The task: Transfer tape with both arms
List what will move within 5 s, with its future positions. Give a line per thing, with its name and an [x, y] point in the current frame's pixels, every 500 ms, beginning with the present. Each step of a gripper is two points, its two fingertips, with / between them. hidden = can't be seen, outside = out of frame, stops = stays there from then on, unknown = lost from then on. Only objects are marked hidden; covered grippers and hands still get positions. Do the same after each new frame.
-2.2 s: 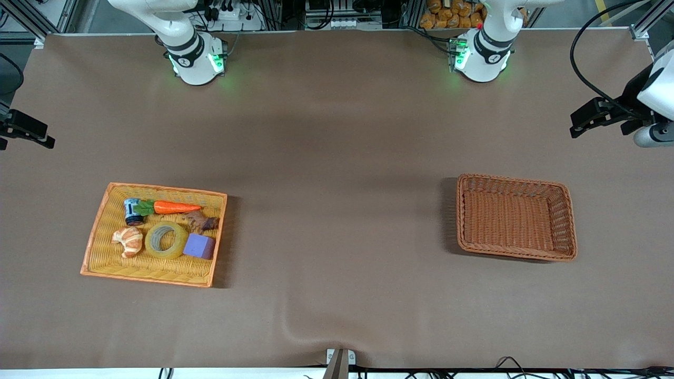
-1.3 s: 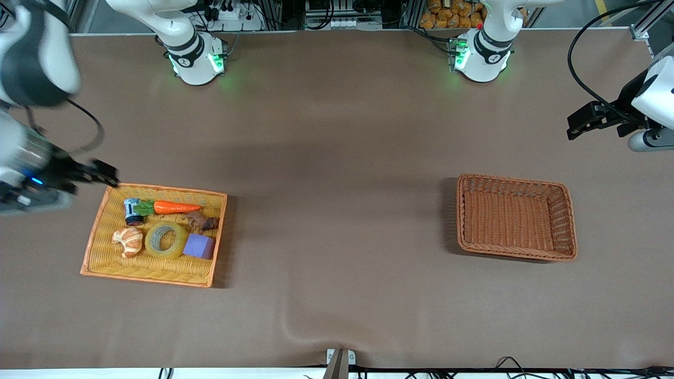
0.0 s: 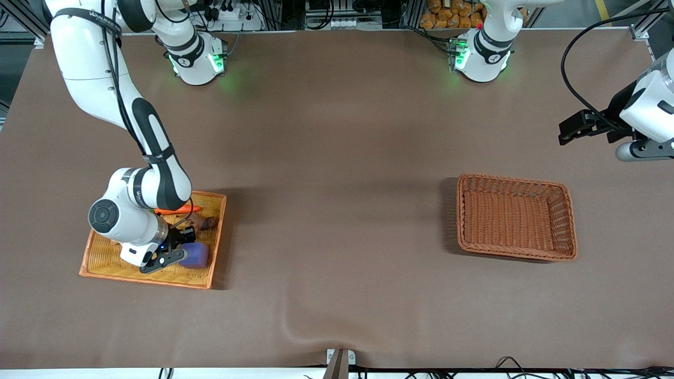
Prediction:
yellow tape roll: [165, 240] [162, 239] [161, 236] [268, 217] [345, 195] [352, 195] stops
robot's left gripper: [562, 141]/[607, 139] [563, 141]/[607, 139] [558, 143]/[602, 141] [552, 150]/[594, 147] [547, 156]/[589, 153] [547, 156]/[589, 153] [527, 160]/[568, 156] [429, 184]/[465, 178] [361, 187]/[392, 181] [352, 192]/[380, 187] [357, 190]/[380, 186]
robot's right gripper: [181, 247]/[191, 242] [178, 238]/[185, 235] [167, 230]/[174, 227] [279, 211]/[287, 210] [356, 193]/[363, 193] [356, 193]/[371, 193] [281, 206]/[314, 208] [159, 212]/[196, 215] [56, 182]/[95, 180] [50, 172]/[89, 172] [39, 167]/[79, 164]

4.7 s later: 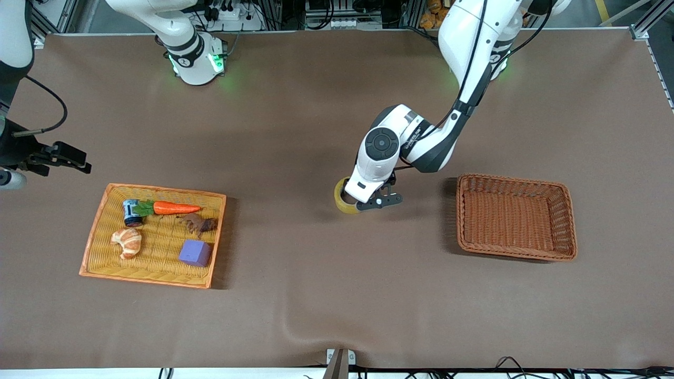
yellow tape roll: [352, 195] [352, 195] [352, 195] [362, 197] [413, 209] [480, 216] [503, 215] [512, 215] stops
robot's left gripper: [354, 191]/[380, 186] [359, 190]/[379, 186] [362, 190]/[375, 187] [366, 192]/[372, 190] [426, 207]/[433, 205] [507, 214]/[514, 215] [529, 213]/[537, 214] [527, 220]/[553, 224] [548, 189]/[589, 194] [571, 161]/[619, 165] [566, 143]/[614, 143]
robot's right gripper: [49, 172]/[88, 170] [34, 161]/[75, 157] [26, 150]/[67, 149] [20, 149]/[62, 148] [10, 148]/[54, 149] [9, 149]/[54, 149] [6, 148]/[51, 149] [5, 148]/[51, 149] [4, 148]/[50, 149] outside/[45, 149] outside/[42, 149]

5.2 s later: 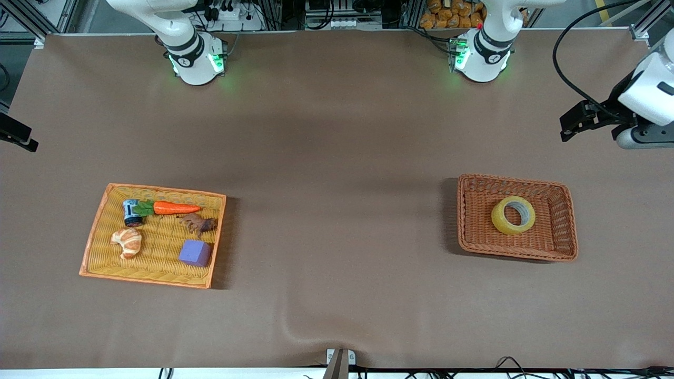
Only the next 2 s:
robot's right gripper: outside/[35, 148] outside/[34, 148] [3, 144]/[47, 145] [31, 154]/[73, 153] [30, 156]/[72, 155]

